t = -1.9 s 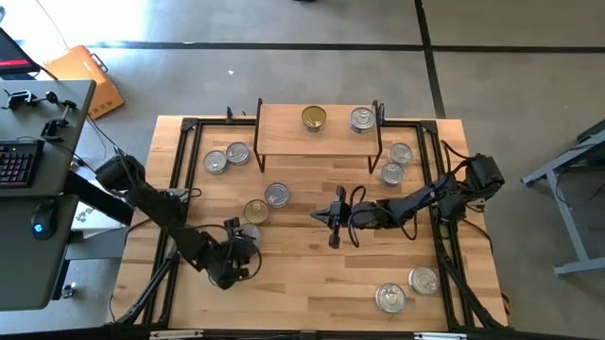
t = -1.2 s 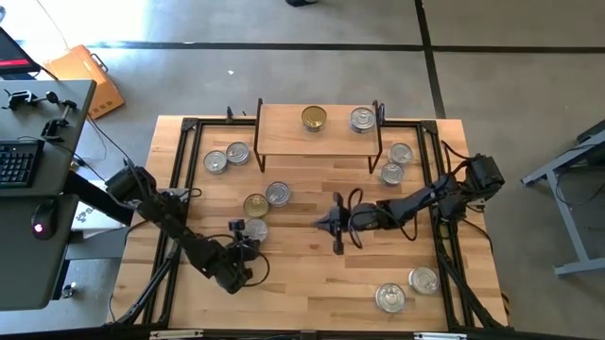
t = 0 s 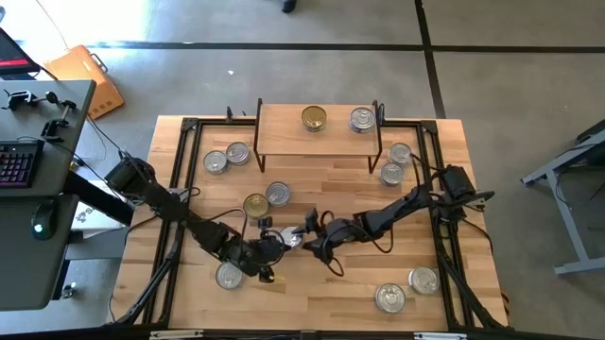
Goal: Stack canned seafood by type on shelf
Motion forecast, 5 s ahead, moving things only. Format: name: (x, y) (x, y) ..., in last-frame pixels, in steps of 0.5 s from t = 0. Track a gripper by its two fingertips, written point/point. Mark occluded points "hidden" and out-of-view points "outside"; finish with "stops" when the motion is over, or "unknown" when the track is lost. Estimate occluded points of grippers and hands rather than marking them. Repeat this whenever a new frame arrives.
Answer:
silver can with pale label: (290, 237) (292, 233) (289, 220) (286, 206) (283, 193) (280, 170) (278, 147) (276, 128) (275, 123) (274, 118) hidden
robot's left gripper: (291, 247)/(291, 247) (290, 241)/(289, 248) (290, 222)/(291, 236) (288, 228)/(288, 236) (283, 187)/(283, 194) (276, 124)/(276, 131) (280, 124)/(281, 140) (271, 122)/(275, 132) (272, 117)/(273, 119) (287, 113)/(287, 113) (304, 122)/(304, 122)
robot's right gripper: (298, 246)/(293, 233) (296, 238)/(295, 231) (293, 233)/(293, 225) (298, 236)/(297, 221) (327, 236)/(332, 220) (329, 242)/(333, 227) (329, 241)/(334, 225) (328, 236)/(333, 221) (327, 234)/(333, 219) (327, 231)/(332, 216) (326, 228)/(332, 214)

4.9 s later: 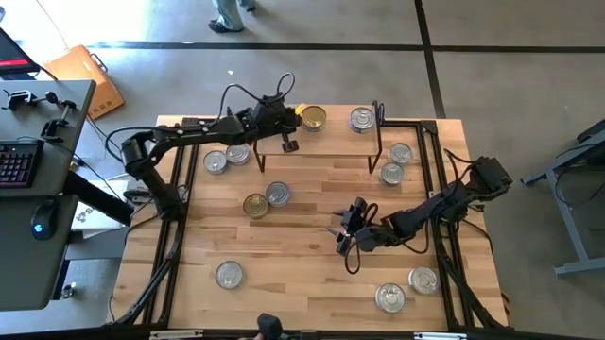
silver can with pale label: hidden hidden (275, 116) (276, 117) (275, 117) (275, 116) (276, 116) (283, 117) stops
robot's left gripper: (301, 120)/(301, 120) (312, 124)/(312, 124) (294, 116)/(294, 116) (276, 114)/(276, 114) (284, 121)/(284, 121) (286, 122)/(286, 122) (284, 119)/(284, 119) (290, 121)/(290, 121) (288, 124)/(288, 124) (283, 117)/(283, 117) (282, 119)/(282, 119)

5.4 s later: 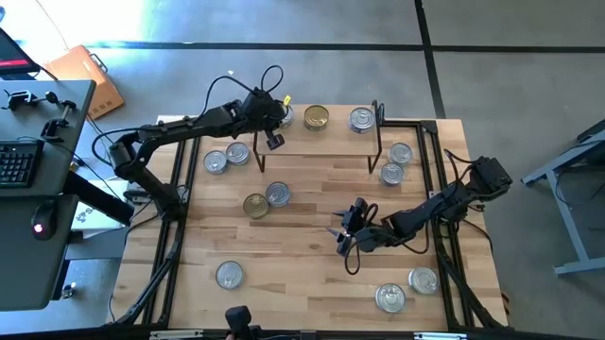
robot's left gripper: (279, 119)/(279, 119) (277, 120)/(277, 120) (282, 127)/(282, 127) (288, 133)/(288, 133) (283, 139)/(283, 139) (289, 142)/(289, 142) (301, 133)/(301, 133) (307, 119)/(307, 119) (318, 117)/(318, 117) stops
robot's right gripper: (327, 228)/(333, 214) (327, 228)/(333, 214) (334, 209)/(343, 196) (355, 138)/(359, 134) (361, 120)/(362, 120) (358, 114)/(358, 114) (328, 164)/(328, 164) (347, 216)/(347, 216) stops

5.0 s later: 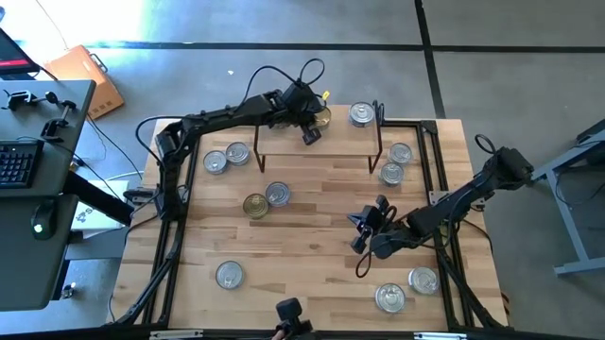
silver can with blue label: (277, 195) (277, 195) (277, 195) (277, 195) (277, 195) (278, 195) (282, 198) (291, 222) (295, 241) stops
robot's left gripper: (314, 118)/(314, 118) (320, 126)/(320, 126) (300, 196)/(300, 196) (284, 218)/(284, 218) (285, 220)/(285, 220) (290, 216)/(290, 216) (288, 201)/(288, 201) (297, 236)/(297, 236) (287, 237)/(287, 237) (279, 256)/(279, 256) (271, 218)/(271, 218)
robot's right gripper: (348, 216)/(348, 216) (347, 223)/(347, 223) (348, 231)/(348, 231) (326, 222)/(326, 222) (334, 244)/(335, 235) (351, 250)/(354, 242) (341, 231)/(344, 224) (335, 230)/(338, 223) (312, 236)/(314, 229) (303, 231)/(305, 224) (324, 252)/(324, 244)

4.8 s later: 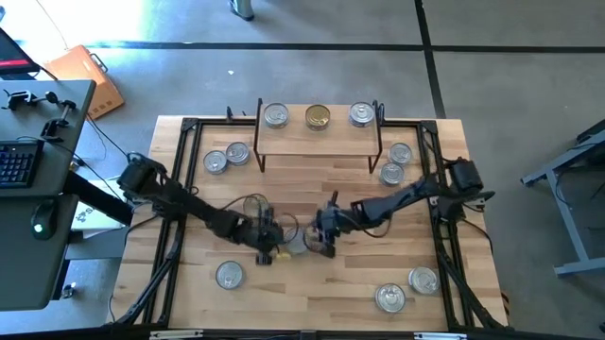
robot's left gripper: (280, 235)/(280, 235) (276, 236)/(276, 236) (291, 230)/(291, 230) (283, 237)/(283, 237) (295, 242)/(295, 242) (291, 223)/(291, 223) (291, 228)/(291, 228) (299, 231)/(299, 231) stops
robot's right gripper: (313, 241)/(313, 234) (318, 236)/(319, 228) (316, 229)/(318, 222) (324, 233)/(326, 226) (321, 231)/(323, 225) (326, 257)/(326, 249) (314, 256)/(312, 248) (319, 257)/(317, 249) (316, 250)/(314, 239) (316, 251)/(312, 237) (314, 256)/(310, 241)

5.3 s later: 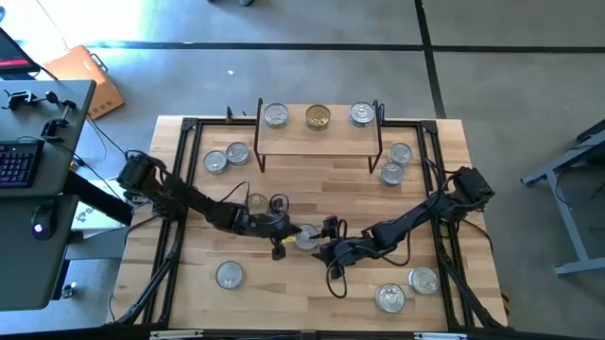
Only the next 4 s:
silver can with blue label: (306, 237) (303, 233) (297, 225) (300, 226) (304, 223) (307, 221) (311, 215) (330, 187) (349, 159)
robot's left gripper: (301, 231)/(301, 231) (295, 226)/(295, 226) (293, 224)/(293, 224) (295, 223)/(295, 223) (305, 215)/(305, 215) (296, 215)/(296, 215) (297, 216)/(297, 216) (297, 223)/(297, 223) (292, 223)/(292, 223)
robot's right gripper: (313, 254)/(311, 239) (316, 256)/(314, 240) (315, 250)/(311, 236) (311, 239)/(310, 225) (306, 252)/(304, 236) (310, 236)/(308, 220) (308, 226)/(307, 211) (317, 233)/(316, 225) (349, 169)/(352, 162)

